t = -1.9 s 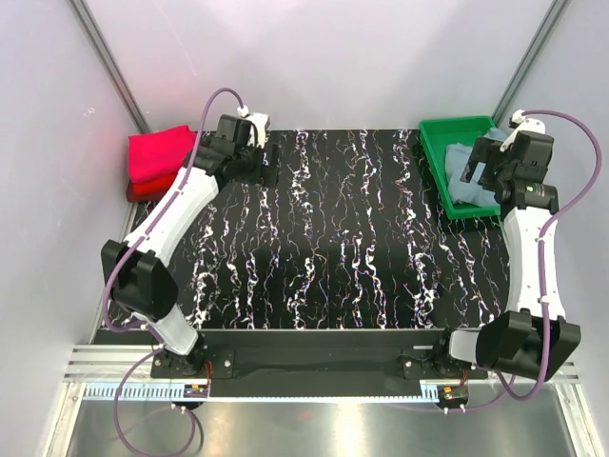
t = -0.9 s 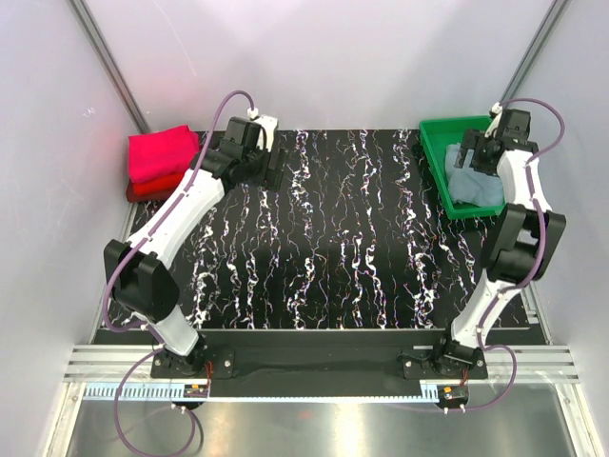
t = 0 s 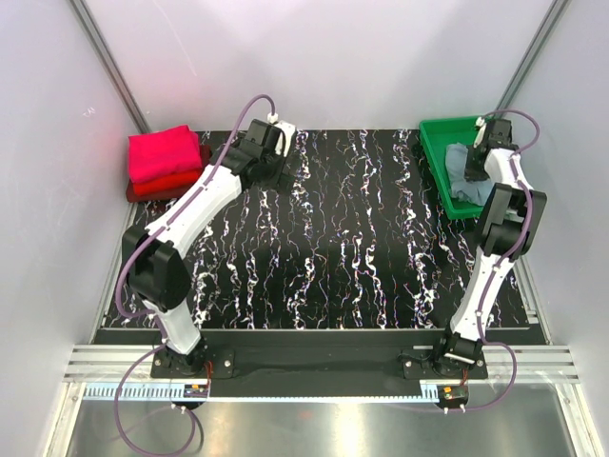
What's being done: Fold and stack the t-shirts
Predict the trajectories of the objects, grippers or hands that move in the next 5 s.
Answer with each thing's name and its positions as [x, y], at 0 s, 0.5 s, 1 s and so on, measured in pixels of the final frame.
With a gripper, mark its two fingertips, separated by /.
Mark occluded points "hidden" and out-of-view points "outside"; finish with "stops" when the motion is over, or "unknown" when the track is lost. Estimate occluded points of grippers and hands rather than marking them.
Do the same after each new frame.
blue-grey t-shirt: [478, 173] [428, 200] [357, 240] [299, 272] [299, 272] [299, 272] [302, 246] [281, 202] [284, 215] [288, 224] [288, 224]
robot's left gripper: [257, 176]/[287, 187] [200, 147]/[234, 150] [197, 168]/[229, 169] [199, 178]/[231, 179] [235, 256]/[256, 254] [263, 277]/[282, 277] [289, 229]/[289, 229] [269, 159]/[269, 159] [302, 149]/[318, 151] [285, 165]/[306, 166] [226, 161]/[250, 158]
robot's right gripper: [471, 179]/[471, 179] [463, 118]/[463, 118] [343, 164]/[345, 163] [364, 195]/[381, 189] [331, 214]/[343, 203] [334, 209]/[346, 196] [345, 208]/[355, 199] [353, 204]/[363, 195] [356, 202]/[367, 193] [364, 212]/[375, 205] [323, 220]/[332, 217]

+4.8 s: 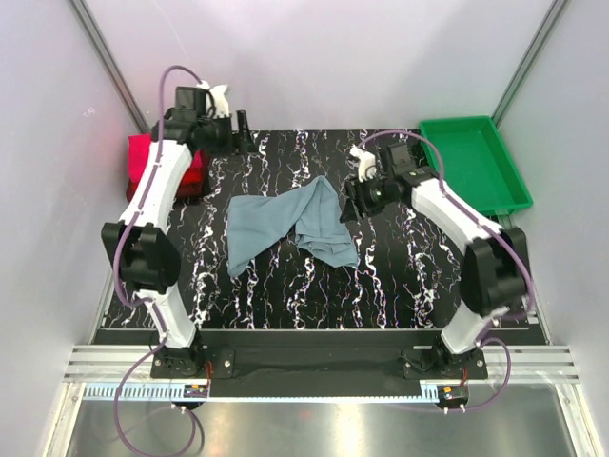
blue-grey t-shirt: [288, 224] [288, 224] [288, 224] [288, 224] [290, 222] [320, 205] [358, 199] [371, 208] stops
robot's left gripper: [235, 153]/[258, 151] [221, 167]/[245, 164] [215, 165]/[239, 161] [214, 166]/[237, 161] [214, 163]/[238, 158] [215, 166]/[239, 162] [219, 187]/[241, 182] [221, 179]/[243, 175] stops
robot's right gripper: [340, 220]/[350, 216] [309, 224]/[319, 221] [314, 223]/[323, 220] [318, 234]/[321, 232] [324, 221]/[324, 221] [363, 143]/[363, 143] [376, 148]/[376, 148] [356, 212]/[366, 210] [388, 235]/[394, 231] [399, 231]/[405, 226] [399, 235]/[406, 228]

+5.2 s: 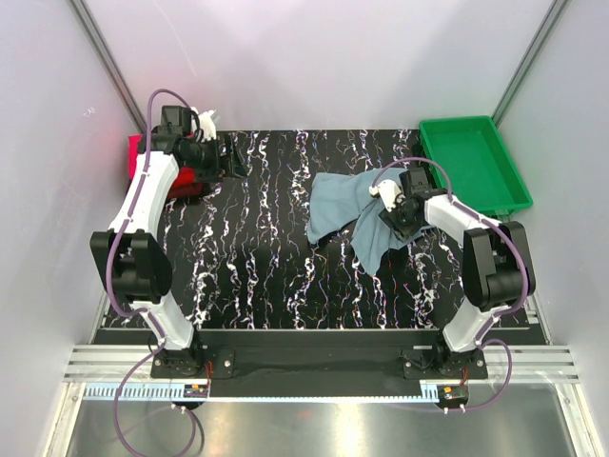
blue-grey t-shirt: [370, 212] [368, 209] [364, 204] [343, 195] [327, 212] [338, 213] [348, 214] [345, 202] [339, 185] [333, 169] [328, 206]
robot's left gripper: [224, 180]/[246, 175] [224, 182]/[246, 177] [225, 184]/[247, 179] [225, 184]/[249, 183] [220, 179]/[245, 178] [271, 231]/[291, 235] [278, 231]/[298, 235] [289, 229]/[289, 229] [252, 152]/[252, 152] [211, 139]/[211, 139] [226, 167]/[226, 167]
robot's right gripper: [398, 237]/[406, 230] [401, 218]/[401, 218] [392, 151]/[392, 151] [320, 99]/[320, 99] [389, 125]/[389, 125] [409, 150]/[409, 150] [420, 127]/[420, 127] [420, 127]/[420, 127] [442, 117]/[442, 117] [483, 97]/[483, 97] [455, 119]/[455, 119]

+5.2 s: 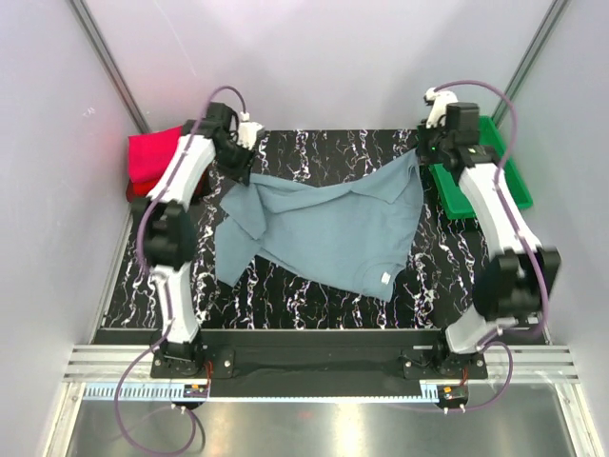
blue-grey t-shirt: [325, 227] [326, 226] [327, 225] [327, 224] [327, 224] [329, 204] [326, 193] [329, 203] [339, 210] [303, 231] [286, 239]
robot's left gripper: [240, 181]/[248, 184] [246, 185]/[261, 193] [249, 223]/[261, 233] [254, 210]/[265, 219] [260, 217]/[260, 217] [217, 143]/[217, 143] [178, 145]/[178, 145] [121, 104]/[121, 104] [150, 102]/[150, 102] [193, 150]/[193, 150] [206, 143]/[206, 143]
robot's right gripper: [418, 150]/[418, 150] [409, 150]/[409, 150] [408, 154]/[408, 154] [408, 155]/[408, 155] [409, 155]/[409, 155] [457, 119]/[457, 119] [486, 124]/[486, 124] [561, 111]/[561, 111] [557, 63]/[557, 63] [476, 110]/[476, 110] [396, 136]/[410, 134]

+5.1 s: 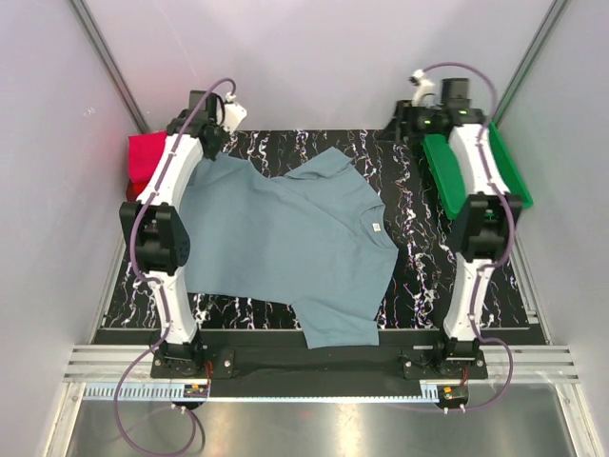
blue-grey t-shirt: [284, 240] [285, 244] [285, 245] [289, 249] [294, 252] [298, 256] [301, 259] [301, 259] [301, 259] [301, 259] [301, 254]
robot's left gripper: [210, 151]/[210, 151] [246, 201]/[246, 201] [263, 230]/[263, 230] [266, 239]/[266, 239] [272, 255]/[272, 255] [273, 255]/[273, 255] [273, 256]/[273, 256] [273, 255]/[273, 255] [273, 256]/[273, 256] [273, 256]/[273, 256] [262, 228]/[262, 228]
robot's right gripper: [378, 139]/[390, 138] [345, 166]/[351, 171] [347, 177]/[354, 182] [353, 190]/[362, 195] [369, 202]/[379, 207] [374, 165]/[384, 168] [373, 173]/[380, 176] [374, 174]/[380, 177] [376, 175]/[379, 177] [377, 178]/[377, 178] [387, 163]/[387, 163]

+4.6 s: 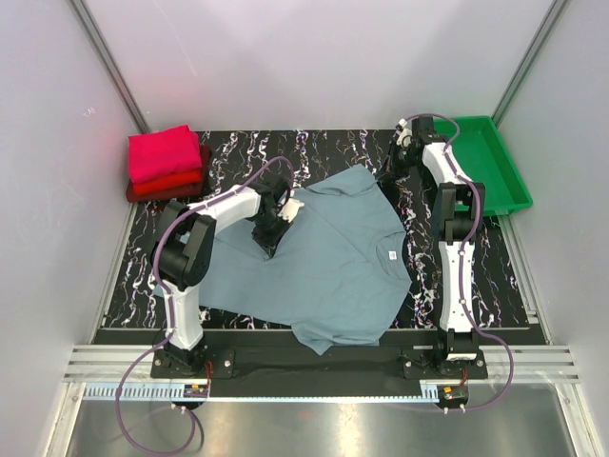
blue-grey t-shirt: [301, 259] [301, 252] [318, 221] [320, 212] [346, 187] [351, 170] [343, 140] [361, 142] [358, 171] [338, 198] [318, 225]
robot's left gripper: [273, 256]/[273, 256] [253, 206]/[253, 206] [224, 136]/[224, 136] [153, 105]/[153, 105] [103, 78]/[103, 78] [135, 73]/[135, 73] [161, 57]/[161, 57] [106, 70]/[106, 70] [93, 41]/[93, 41] [189, 148]/[189, 148] [213, 147]/[213, 147]
robot's right gripper: [377, 178]/[377, 178] [395, 147]/[395, 147] [429, 78]/[429, 78] [494, 83]/[494, 83] outside outside [584, 10]/[584, 10] outside outside [484, 119]/[484, 119] [437, 124]/[437, 124]

